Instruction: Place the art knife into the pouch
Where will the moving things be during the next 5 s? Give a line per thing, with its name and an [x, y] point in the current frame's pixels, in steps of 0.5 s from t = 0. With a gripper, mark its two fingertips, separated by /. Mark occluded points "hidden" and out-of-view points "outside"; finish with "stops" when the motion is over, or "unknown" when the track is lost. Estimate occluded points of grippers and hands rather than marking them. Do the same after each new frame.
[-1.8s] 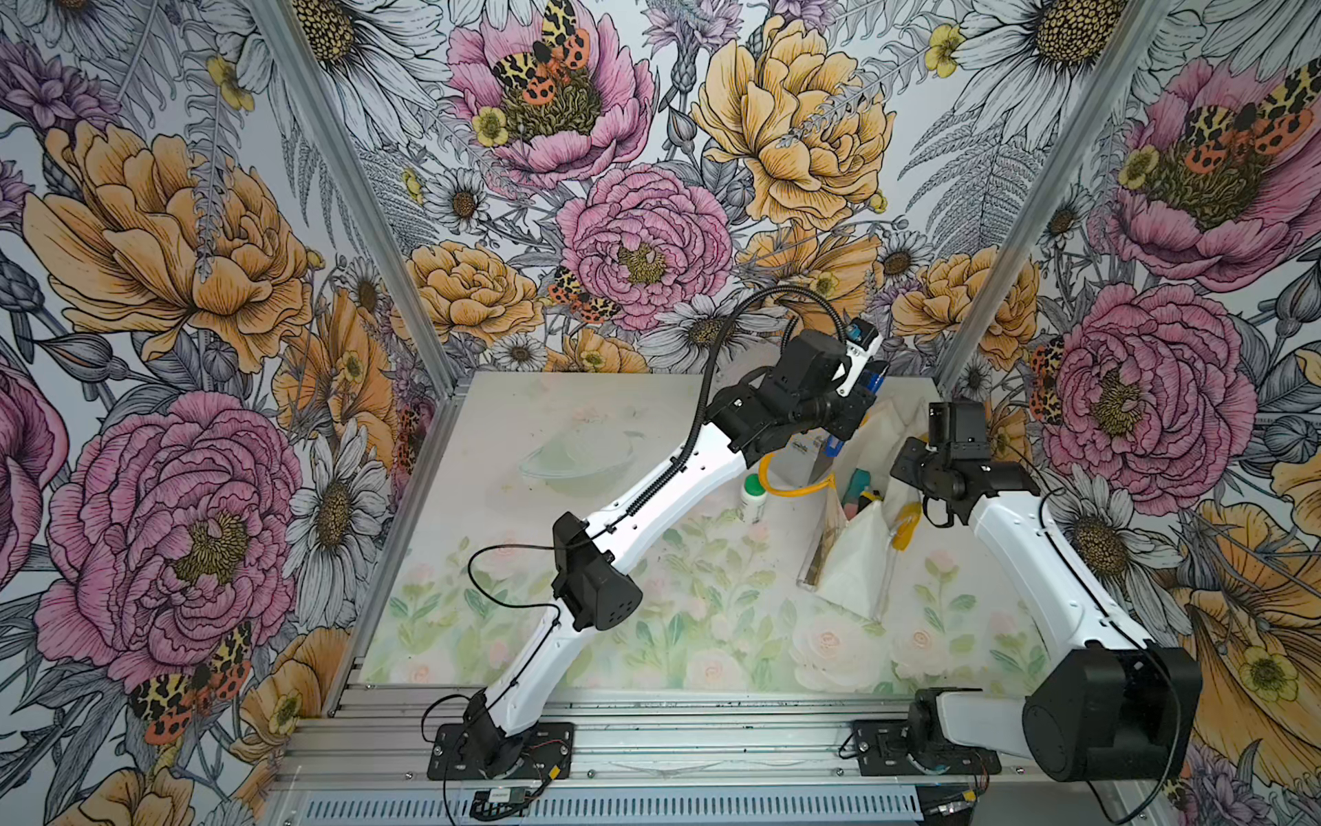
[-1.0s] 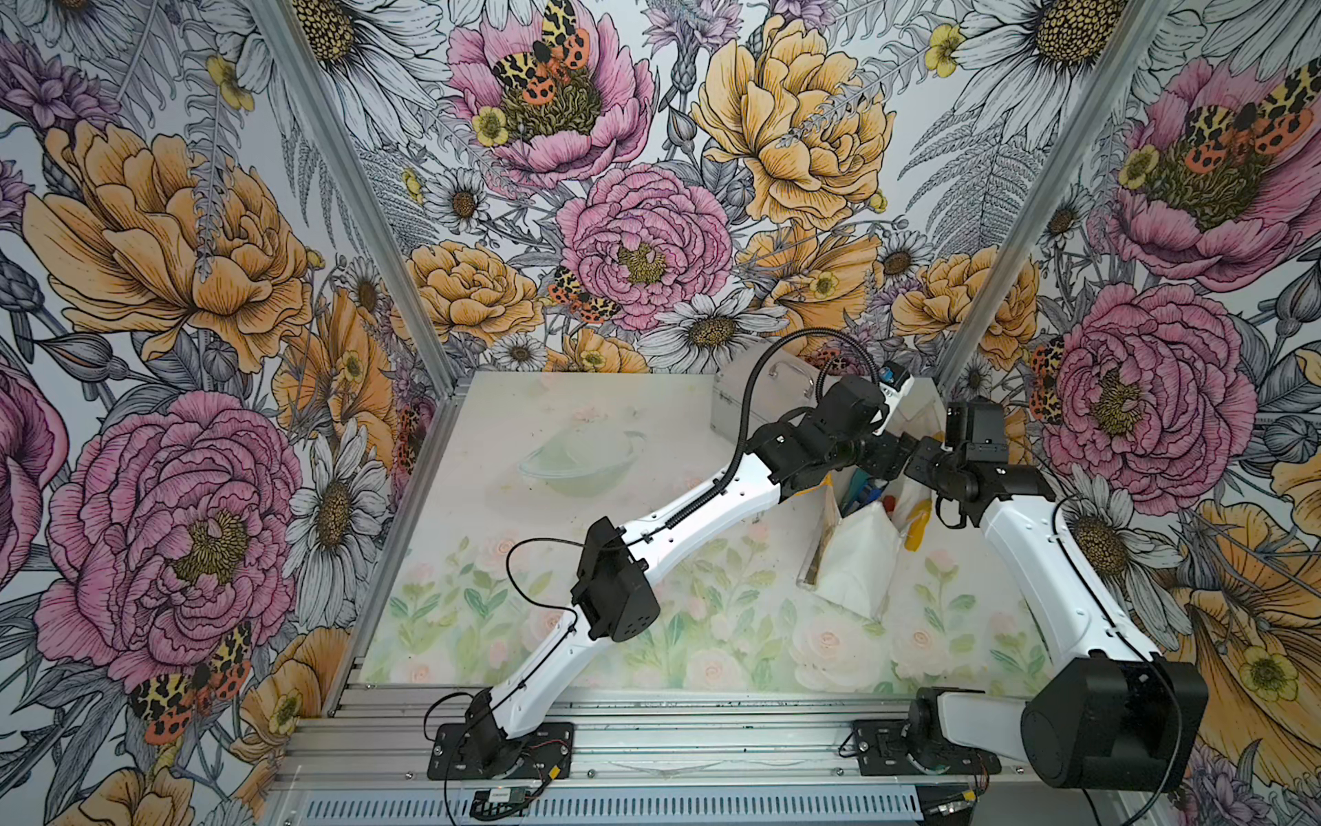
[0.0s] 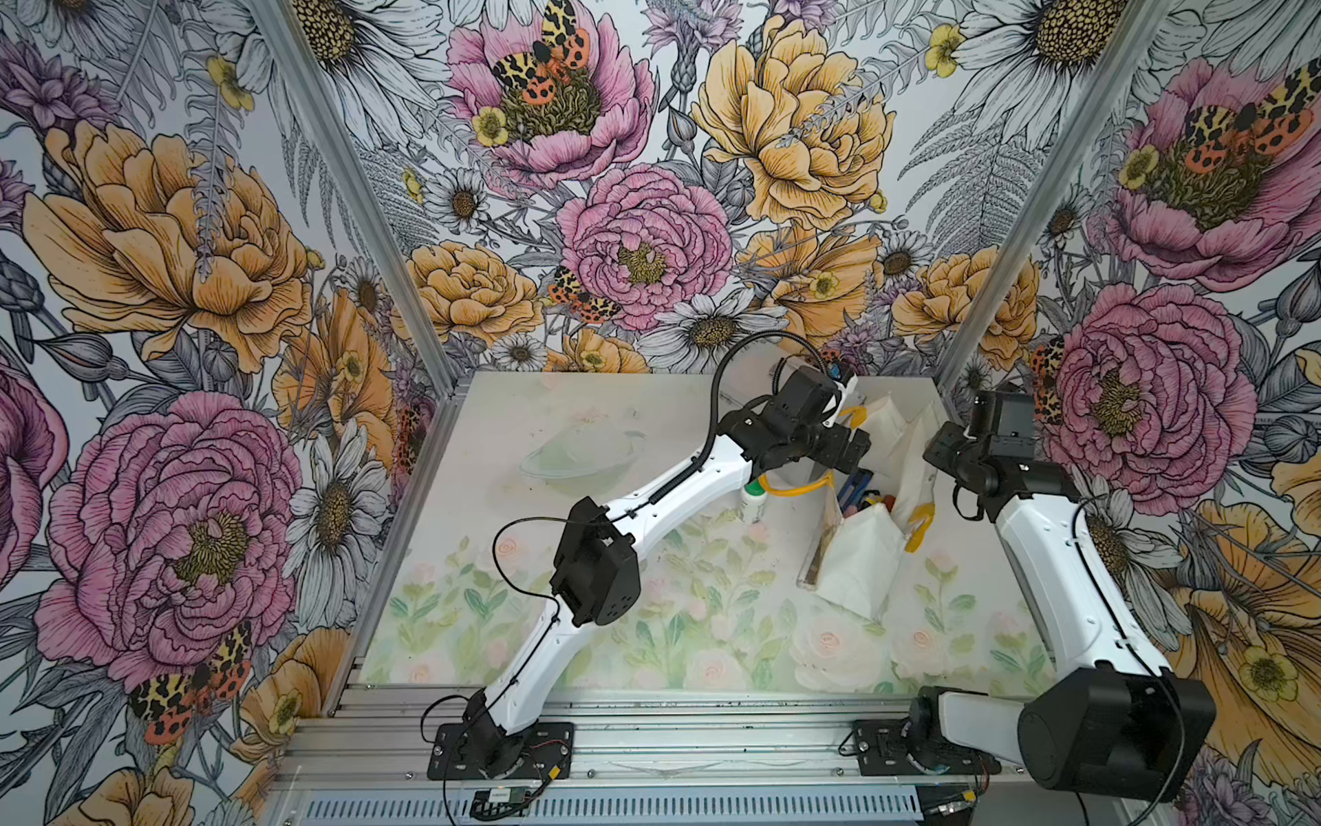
blue art knife: [857, 487] [857, 487] [857, 487] [857, 487] [858, 487] hidden hidden hidden hidden hidden [762, 508]
white pouch with yellow handles: [865, 510] [865, 510] [865, 510] [865, 510] [863, 510] [838, 514] [802, 516] [775, 520] [765, 524] stops
left gripper: [869, 438]/[850, 473] [856, 390]/[839, 427] [843, 391]/[829, 427] [833, 394]/[820, 429] [852, 420]/[836, 453] [853, 450]/[836, 474] [808, 458]/[791, 481] [779, 455]/[761, 476] [781, 453]/[761, 475] [792, 458]/[769, 483] [770, 435]/[747, 468]
right gripper: [945, 425]/[925, 456] [962, 459]/[939, 490] [964, 471]/[941, 499] [963, 482]/[941, 509] [916, 498]/[908, 525] [851, 489]/[848, 512] [801, 478]/[799, 499] [766, 472]/[764, 496] [763, 483]/[760, 512] [783, 481]/[777, 512] [821, 448]/[815, 483]

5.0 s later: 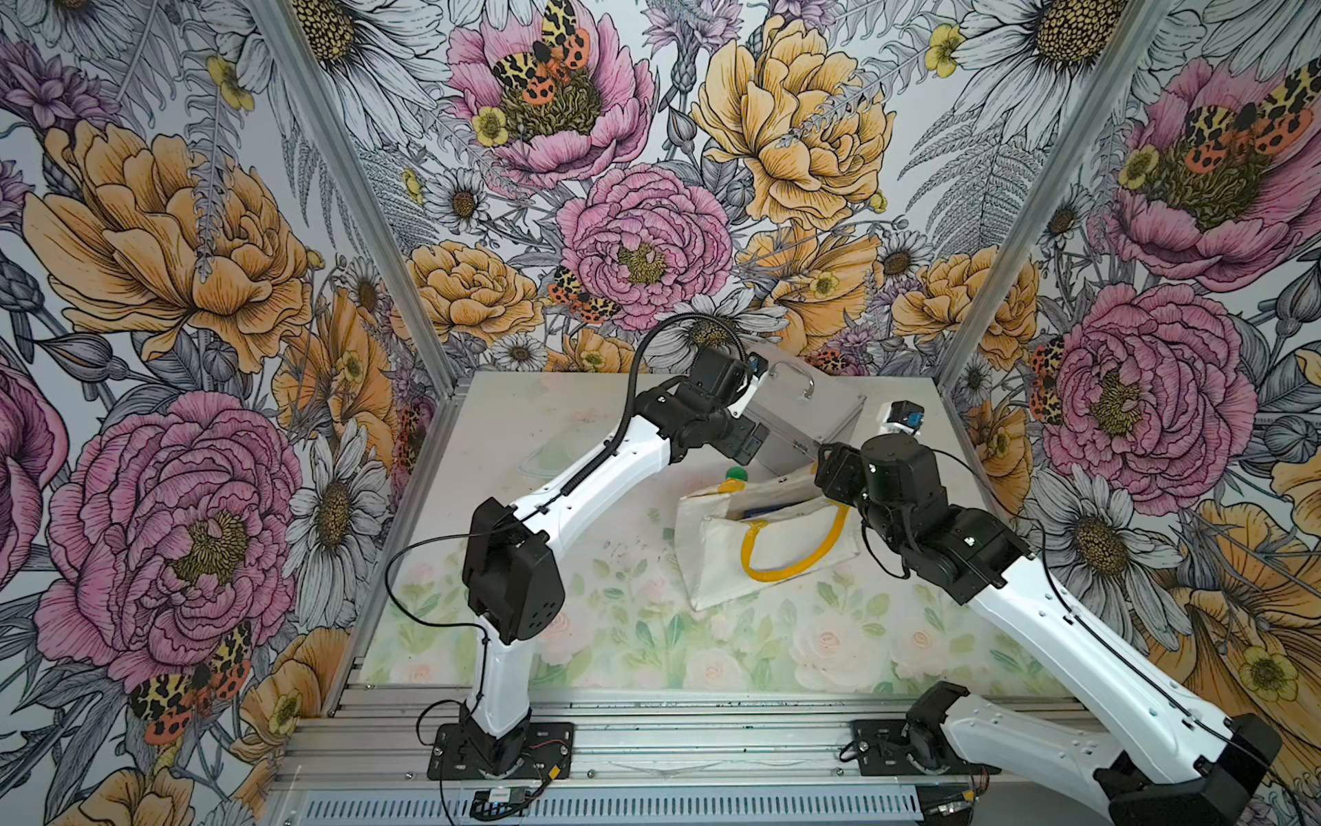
left gripper: [768, 434]/[745, 467] [768, 479]/[735, 509] [774, 509]/[737, 534] [778, 520]/[739, 543] [769, 511]/[733, 537] [772, 510]/[733, 536] [769, 506]/[732, 531] [766, 502]/[731, 526] [762, 498]/[729, 522] [754, 488]/[722, 514] [686, 444]/[659, 479]
right gripper: [824, 446]/[817, 481] [824, 444]/[808, 473] [829, 454]/[809, 477] [841, 464]/[819, 485] [831, 441]/[812, 462] [815, 432]/[797, 450] [816, 435]/[802, 450] [817, 438]/[806, 450] [817, 440]/[809, 450] [827, 421]/[814, 437] [879, 394]/[855, 423]

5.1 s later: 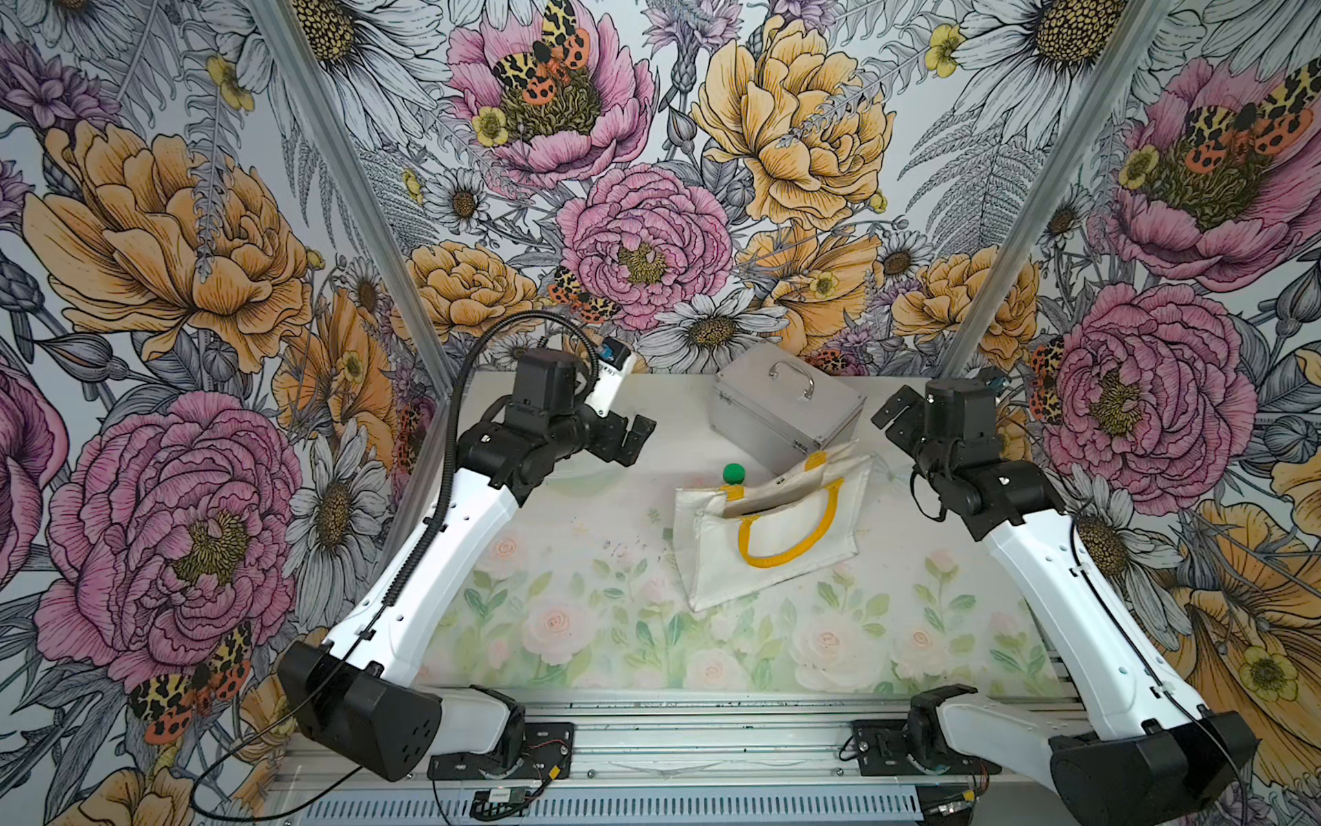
left gripper: [654, 425]/[630, 465] [597, 419]/[590, 456] [762, 491]/[727, 522] [758, 497]/[725, 524] [756, 502]/[725, 526] [758, 503]/[727, 527] [766, 501]/[734, 524] [793, 500]/[760, 522] [786, 485]/[753, 512] [793, 489]/[757, 512] [732, 460]/[702, 490]
right gripper: [900, 388]/[873, 421] [918, 403]/[894, 436] [861, 427]/[838, 450] [839, 416]/[815, 440] [819, 414]/[798, 436] [812, 434]/[802, 449] [814, 436]/[804, 451] [817, 438]/[807, 452] [815, 440]/[805, 454] [815, 440]/[805, 454] [851, 413]/[832, 437]

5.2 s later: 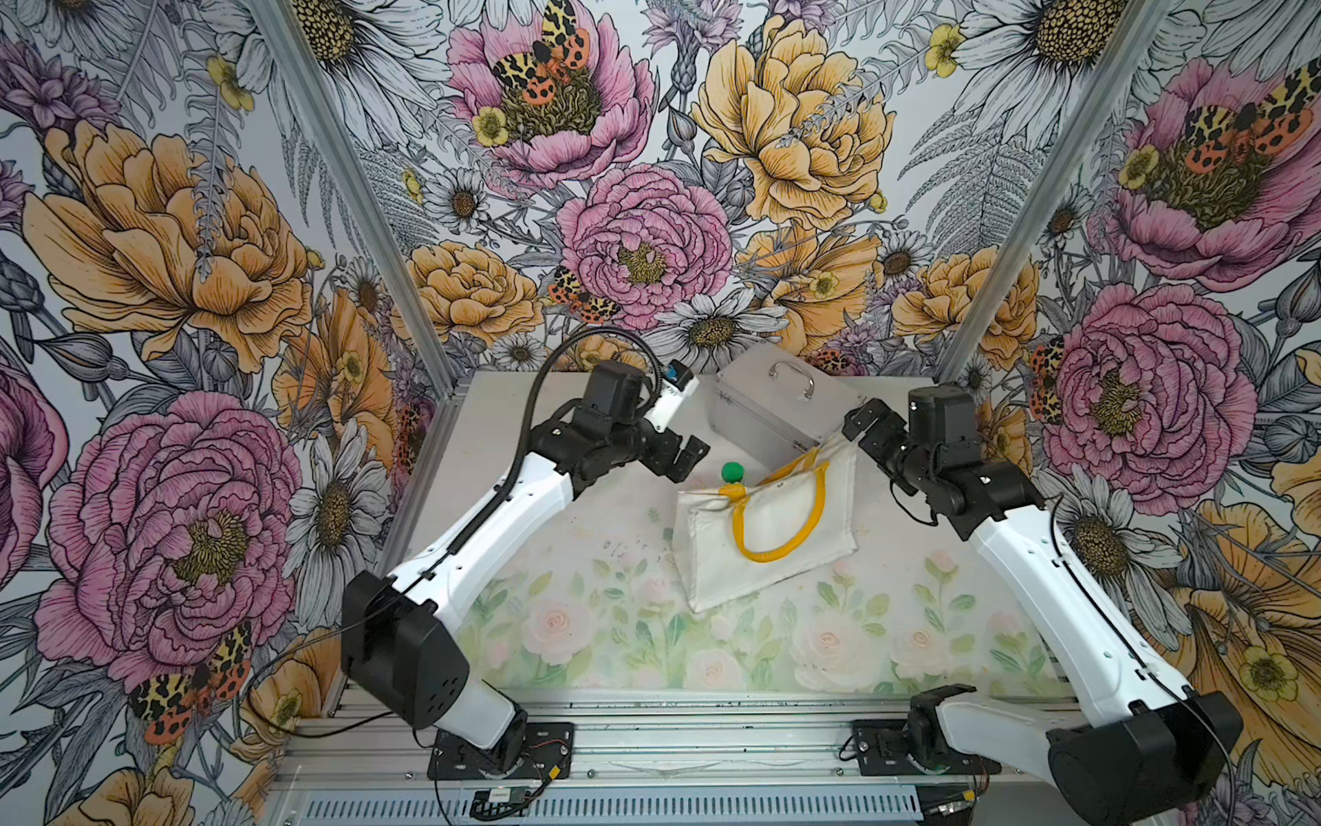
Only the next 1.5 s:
left gripper: [708, 448]/[679, 481] [654, 456]/[638, 489] [599, 463]/[597, 498] [545, 471]/[555, 506]
right gripper: [865, 403]/[842, 430] [863, 429]/[846, 458] [862, 455]/[850, 486] [861, 481]/[855, 514]

